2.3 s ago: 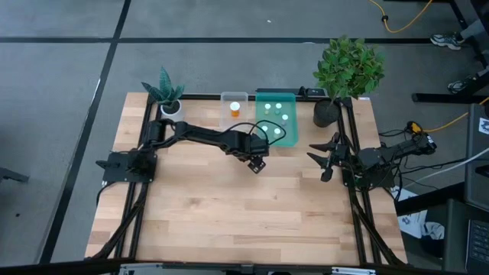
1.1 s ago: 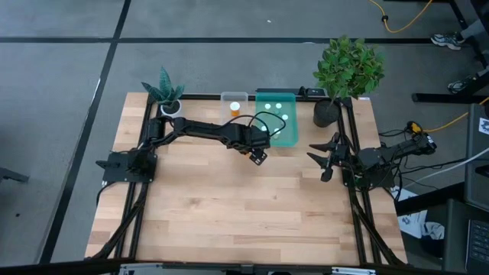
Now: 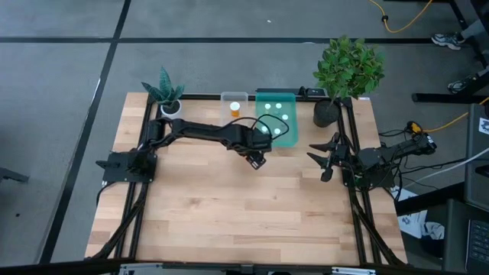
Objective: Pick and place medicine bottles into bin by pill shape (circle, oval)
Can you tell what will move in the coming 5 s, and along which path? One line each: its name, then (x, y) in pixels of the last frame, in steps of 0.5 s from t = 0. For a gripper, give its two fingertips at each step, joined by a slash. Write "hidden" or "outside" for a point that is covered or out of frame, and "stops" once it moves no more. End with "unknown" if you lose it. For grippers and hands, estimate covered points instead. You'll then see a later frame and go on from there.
robot's left gripper: (246, 146)/(252, 153) (230, 112)/(235, 120) (228, 108)/(233, 114) (230, 111)/(235, 116) (225, 103)/(231, 108) (224, 103)/(232, 110) (230, 107)/(237, 117) (229, 121)/(232, 135) (227, 140)/(230, 153) (227, 141)/(234, 150) (229, 138)/(237, 146)

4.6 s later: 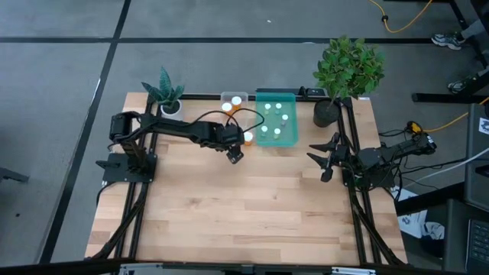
robot's left gripper: (227, 140)/(235, 149) (231, 136)/(240, 144) (233, 132)/(242, 140) (235, 135)/(241, 141) (232, 130)/(238, 136) (224, 112)/(230, 118) (223, 116)/(229, 121) (224, 113)/(231, 120) (234, 119)/(241, 126) (229, 113)/(235, 121) (234, 109)/(240, 117)

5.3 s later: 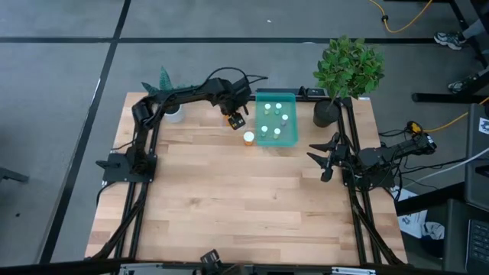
orange pill bottle with white cap: (228, 115) hidden hidden hidden hidden hidden hidden (238, 115) (248, 144) (244, 152) (248, 156)
robot's left gripper: (231, 111)/(236, 120) (230, 119)/(234, 127) (231, 119)/(234, 127) (233, 122)/(235, 130) (231, 121)/(233, 129) (234, 119)/(236, 126) (234, 118)/(236, 123) (236, 113)/(237, 120) (252, 143)/(249, 150) (246, 151)/(246, 159) (250, 154)/(251, 162)

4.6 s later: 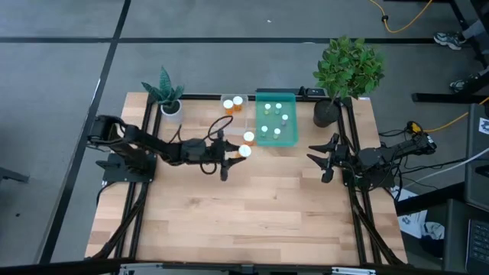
orange pill bottle with white cap: (242, 152) (250, 157) (257, 162) (260, 164) (260, 164) (260, 166) (260, 168) (259, 169) (259, 168) stops
robot's left gripper: (245, 150)/(246, 158) (252, 156)/(254, 163) (262, 161)/(264, 168) (261, 162)/(263, 169) (262, 162)/(263, 169) (263, 164)/(264, 171) (263, 166)/(264, 173) (263, 167)/(264, 174) (262, 166)/(263, 173) stops
robot's right gripper: (307, 154)/(309, 147) (307, 154)/(309, 147) (307, 154)/(309, 147) (307, 154)/(309, 147) (300, 163)/(302, 157) (290, 164)/(293, 158) (277, 166)/(280, 160) (265, 170)/(267, 163) stops

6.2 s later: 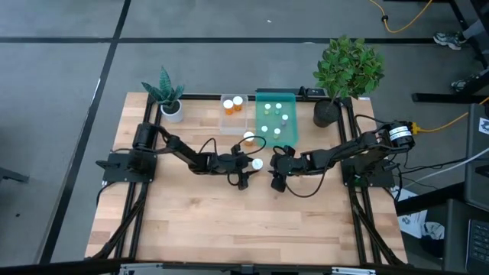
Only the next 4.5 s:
robot's left gripper: (256, 161)/(259, 170) (253, 160)/(255, 170) (251, 162)/(254, 172) (248, 162)/(251, 172) (243, 161)/(246, 173) (245, 152)/(246, 164) (244, 151)/(246, 163) (246, 158)/(247, 170) (252, 158)/(253, 170) (253, 161)/(253, 173)
robot's right gripper: (269, 172)/(271, 165) (269, 173)/(271, 166) (269, 173)/(271, 166) (269, 173)/(271, 166) (269, 173)/(271, 166) (282, 169)/(285, 163) (314, 183)/(317, 176) (318, 185)/(320, 178) stops

